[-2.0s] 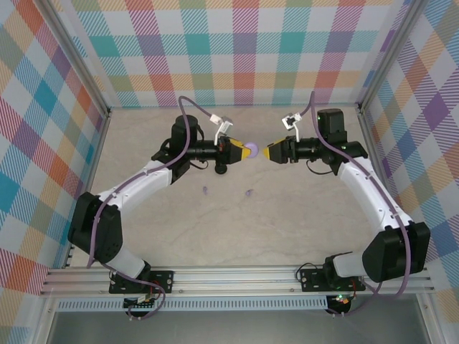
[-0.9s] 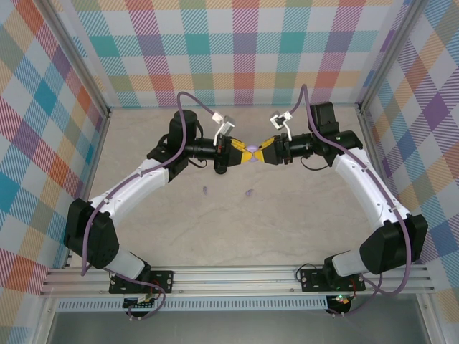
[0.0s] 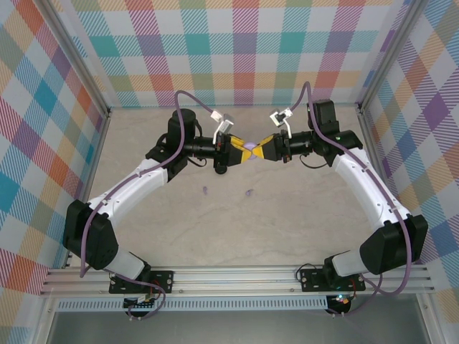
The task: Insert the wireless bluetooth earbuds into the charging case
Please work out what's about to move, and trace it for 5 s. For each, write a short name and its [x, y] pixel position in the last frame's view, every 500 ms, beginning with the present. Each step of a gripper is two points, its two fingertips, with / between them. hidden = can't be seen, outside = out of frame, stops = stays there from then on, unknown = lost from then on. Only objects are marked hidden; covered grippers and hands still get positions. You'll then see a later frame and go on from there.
purple charging case: [250, 150] [250, 150] [249, 157] [248, 159] [248, 159] [248, 158] [250, 157] [251, 156] [250, 157] [250, 162] [251, 164]
robot's left gripper: [250, 150]/[251, 155] [251, 151]/[251, 154] [250, 156]/[250, 160] [251, 158]/[251, 163] [250, 159]/[250, 163] [250, 159]/[250, 164] [250, 160]/[250, 164] [253, 156]/[253, 160] [253, 157]/[253, 160] [252, 164]/[252, 168] [252, 166]/[251, 170]
robot's right gripper: [255, 151]/[255, 149] [255, 150]/[255, 149] [257, 152]/[262, 146] [253, 162]/[258, 152] [253, 161]/[260, 151] [256, 154]/[265, 143] [255, 153]/[265, 142] [256, 152]/[267, 142] [256, 153]/[267, 143] [255, 157]/[264, 148] [253, 163]/[257, 157]

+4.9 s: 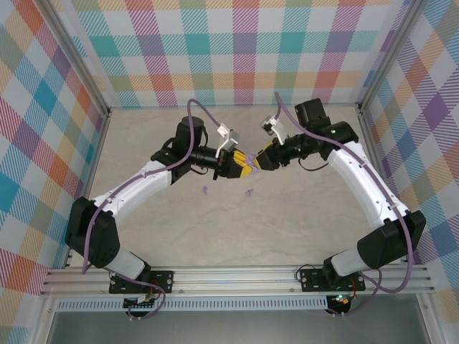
purple charging case: [250, 164] [252, 163] [253, 161] [255, 158] [255, 156] [254, 156] [244, 156] [241, 155] stops
robot's left gripper: [252, 166]/[251, 170] [252, 165]/[252, 168] [253, 162]/[253, 166] [255, 159]/[255, 163] [256, 159]/[256, 162] [253, 158]/[254, 161] [243, 157]/[244, 160] [241, 155]/[242, 159] [238, 158]/[239, 161] stops
robot's right gripper: [254, 163]/[259, 156] [254, 161]/[256, 158] [255, 158]/[257, 156] [257, 155]/[259, 153] [257, 156]/[264, 148] [264, 159]/[275, 150] [268, 174]/[282, 173] [250, 190]/[260, 190] [248, 182]/[250, 181] [250, 188]/[252, 188] [251, 194]/[253, 194]

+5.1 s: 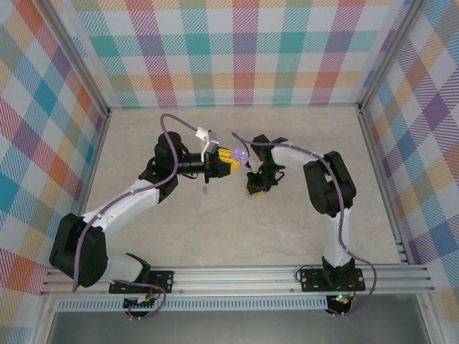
purple charging case: [239, 158] [239, 158] [239, 159] [239, 159] [239, 159] [239, 160] [238, 159] [236, 159] [235, 164] [239, 168] [240, 165]
purple earbud: [250, 196] [250, 196] [250, 196] [250, 196] [250, 196] [250, 196] [262, 188] [269, 180] hidden hidden hidden
robot's left gripper: [238, 159]/[238, 162] [237, 159]/[238, 163] [237, 160]/[238, 164] [237, 160]/[238, 164] [237, 160]/[238, 164] [237, 161]/[238, 165] [237, 161]/[238, 165] [235, 159]/[237, 162] [234, 166]/[236, 167] [241, 171]/[242, 173] [243, 166]/[245, 169]
robot's right gripper: [251, 195]/[254, 194] [247, 191]/[255, 190] [244, 192]/[253, 191] [243, 193]/[250, 191] [243, 194]/[251, 192] [246, 193]/[250, 192] [258, 187]/[261, 187] [265, 176]/[269, 176] [263, 163]/[267, 164] [254, 152]/[258, 152] [245, 150]/[249, 150]

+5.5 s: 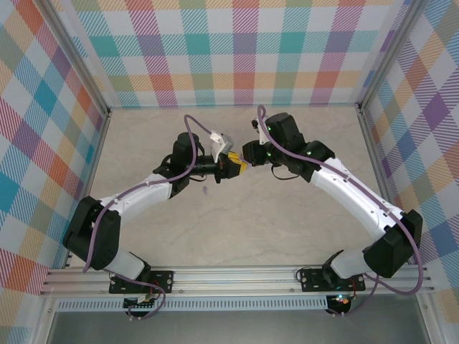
purple charging case: [240, 163] [240, 162] [240, 160] [240, 159] [239, 157] [230, 155] [219, 153] [208, 151] stops
robot's left gripper: [245, 162]/[246, 165] [245, 161]/[247, 164] [245, 160]/[247, 163] [245, 158]/[247, 161] [245, 157]/[247, 160] [223, 150]/[225, 153] [211, 151]/[213, 153] stops
robot's right gripper: [244, 151]/[248, 150] [243, 151]/[247, 150] [242, 151]/[247, 149] [240, 151]/[246, 150] [237, 152]/[249, 148] [254, 151]/[268, 149] [226, 176]/[238, 175] [201, 182]/[209, 181] [202, 188]/[209, 186] [199, 192]/[207, 189] [204, 190]/[209, 188]

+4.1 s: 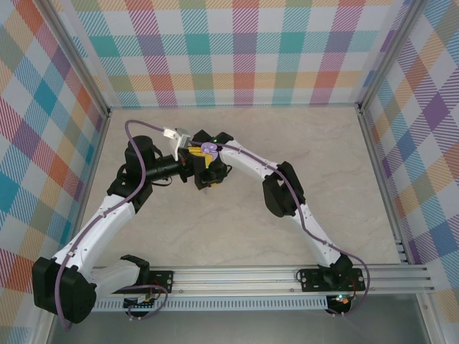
purple charging case: [208, 152] [208, 151] [208, 150] [209, 150] [209, 150] [210, 151] [210, 151] [211, 151] [211, 151] [217, 151] [224, 151]
purple earbud: [212, 148] [212, 147] [212, 145] [213, 146] [213, 147] [214, 147] [214, 147] [215, 147] [215, 147] [221, 147] [228, 148]
purple earbud: [205, 190] [206, 191] [207, 191] [227, 191] [248, 190] [256, 190] [257, 190] [258, 190] [261, 189] [258, 174] [255, 156]
robot's left gripper: [208, 154]/[210, 156] [208, 153]/[210, 156] [208, 151]/[210, 154] [208, 152]/[211, 154] [209, 152]/[211, 155] [210, 153]/[212, 155] [211, 153]/[213, 156] [211, 153]/[213, 155] [211, 153]/[214, 155] [216, 154]/[218, 156] [223, 153]/[226, 154]
robot's right gripper: [201, 189]/[208, 187] [200, 192]/[208, 189] [206, 190]/[210, 188] [237, 186]/[242, 184] [252, 190]/[259, 188] [247, 185]/[256, 183] [251, 189]/[259, 186] [252, 189]/[258, 187] [255, 188]/[259, 187] [262, 180]/[265, 180] [255, 155]/[258, 157]

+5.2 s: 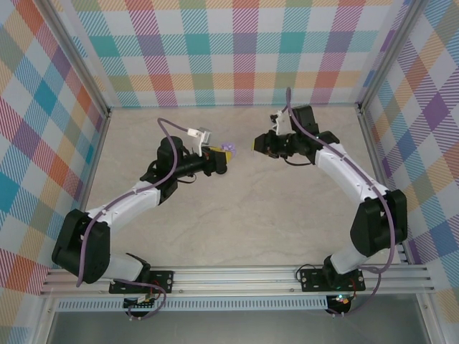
purple charging case: [227, 151] [232, 149] [236, 147] [237, 145] [237, 144] [236, 140] [235, 140] [237, 142] [239, 144] [245, 147] [251, 150]
purple earbud: [231, 148] [235, 146] [239, 144] [241, 142] [241, 141] [239, 138] [239, 137] [240, 139] [243, 141] [249, 144] [255, 146]
purple earbud: [253, 149] [247, 143] [241, 137] [240, 137] [239, 137] [236, 136] [234, 137] [234, 139] [237, 141] [243, 144] [248, 146]
robot's left gripper: [228, 153]/[230, 154] [235, 151]/[237, 153] [237, 149]/[239, 152] [238, 147]/[240, 150] [238, 145]/[240, 148] [237, 142]/[239, 145] [237, 141]/[239, 143] [238, 144]/[240, 146] [239, 145]/[241, 148] [245, 149]/[247, 152] [252, 151]/[253, 155]
robot's right gripper: [252, 147]/[255, 148] [250, 130]/[252, 131] [242, 130]/[244, 131] [240, 131]/[243, 132] [240, 133]/[243, 133] [239, 134]/[241, 134] [239, 135]/[242, 135] [238, 138]/[244, 138] [246, 138]/[256, 137] [260, 137]/[266, 138] [256, 143]/[260, 143]

